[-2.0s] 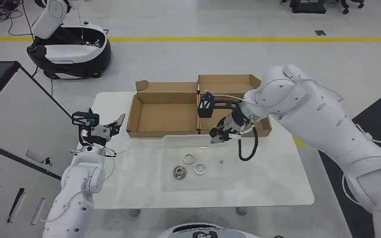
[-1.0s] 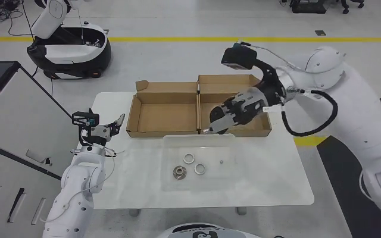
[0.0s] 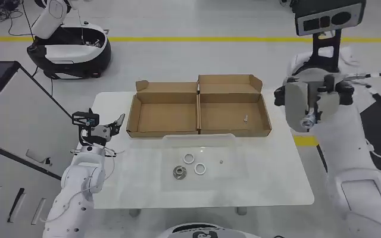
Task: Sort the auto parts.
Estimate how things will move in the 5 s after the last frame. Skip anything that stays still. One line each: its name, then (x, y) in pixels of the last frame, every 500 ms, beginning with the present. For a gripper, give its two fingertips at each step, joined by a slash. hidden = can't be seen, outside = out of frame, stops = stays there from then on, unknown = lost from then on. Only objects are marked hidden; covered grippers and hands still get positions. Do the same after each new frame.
small silver bolt: (308, 121) (300, 123) (307, 124) (324, 125) (320, 129) (316, 133) (275, 134) (306, 135) (294, 127) (278, 112) (259, 95)
robot's right gripper: (300, 118)/(298, 118) (286, 120)/(285, 120) (289, 118)/(288, 118) (293, 126)/(292, 125) (274, 132)/(273, 132) (304, 130)/(303, 130) (267, 132)/(266, 132) (295, 133)/(293, 133) (295, 133)/(293, 133) (282, 99)/(281, 99) (261, 73)/(260, 73)

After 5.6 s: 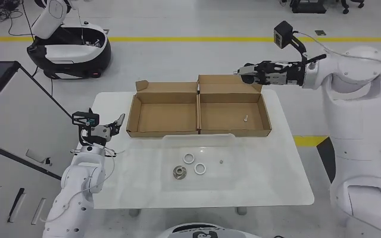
small silver bolt: (236, 73) (236, 87) (239, 96) (235, 101) hidden hidden hidden hidden hidden hidden hidden
robot's right gripper: (238, 74)/(238, 74) (238, 88)/(238, 88) (240, 97)/(241, 97) (238, 103)/(238, 103) (234, 106)/(234, 106) (238, 114)/(238, 114) (237, 119)/(237, 119) (235, 122)/(236, 122) (235, 124)/(237, 124) (225, 117)/(248, 115) (216, 105)/(239, 100)

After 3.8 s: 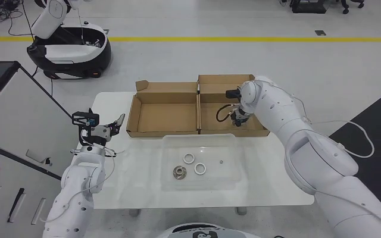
robot's right gripper: (236, 123)/(236, 123) (227, 122)/(246, 120) (218, 107)/(244, 105) (218, 107)/(236, 97) (219, 137)/(234, 113) (219, 147)/(233, 119) (217, 152)/(229, 121) (216, 167)/(222, 133) (211, 175)/(216, 143) (213, 169)/(218, 150) (216, 165)/(222, 152)

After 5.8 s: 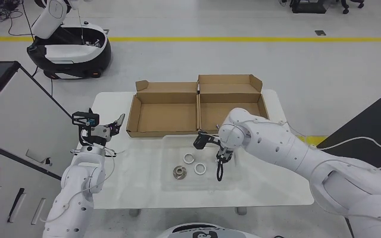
small silver bolt: hidden hidden hidden hidden hidden hidden hidden (197, 158) (198, 148) (206, 142) (215, 142)
robot's right gripper: (220, 166)/(225, 154) (220, 166)/(225, 156) (221, 165)/(225, 157) (221, 164)/(225, 156) (220, 164)/(224, 157) (222, 160)/(222, 159) (216, 155)/(216, 155) (199, 156)/(199, 156) (200, 145)/(200, 145) (204, 137)/(203, 136) (219, 139)/(218, 138)

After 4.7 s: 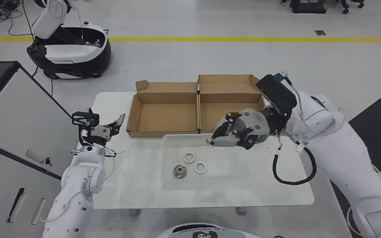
small silver bolt: (209, 141) (220, 142) (219, 140) (210, 127) (267, 138) (268, 144) (264, 144) (292, 140) (270, 143) (288, 143) (288, 143)
robot's right gripper: (207, 138)/(207, 137) (222, 138)/(222, 138) (216, 136)/(215, 136) (204, 122)/(203, 122) (237, 138)/(237, 137) (282, 132)/(281, 131) (240, 140)/(239, 139) (285, 130)/(284, 129) (264, 134)/(263, 133) (272, 136)/(271, 135) (272, 136)/(271, 135)

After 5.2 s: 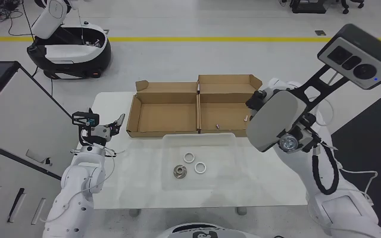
small silver bolt: (288, 143) (288, 143) (288, 119) (289, 94) (289, 70) (277, 83) (256, 94) (248, 101) (247, 98) (245, 95) (241, 97)
robot's right gripper: (272, 136)/(271, 135) (272, 136)/(271, 135) (274, 103)/(274, 102) (306, 65)/(305, 65) (287, 71)/(286, 71) (277, 82)/(277, 82) (255, 91)/(255, 91) (248, 103)/(248, 103) (252, 94)/(252, 94) (246, 94)/(246, 94) (241, 97)/(241, 97)

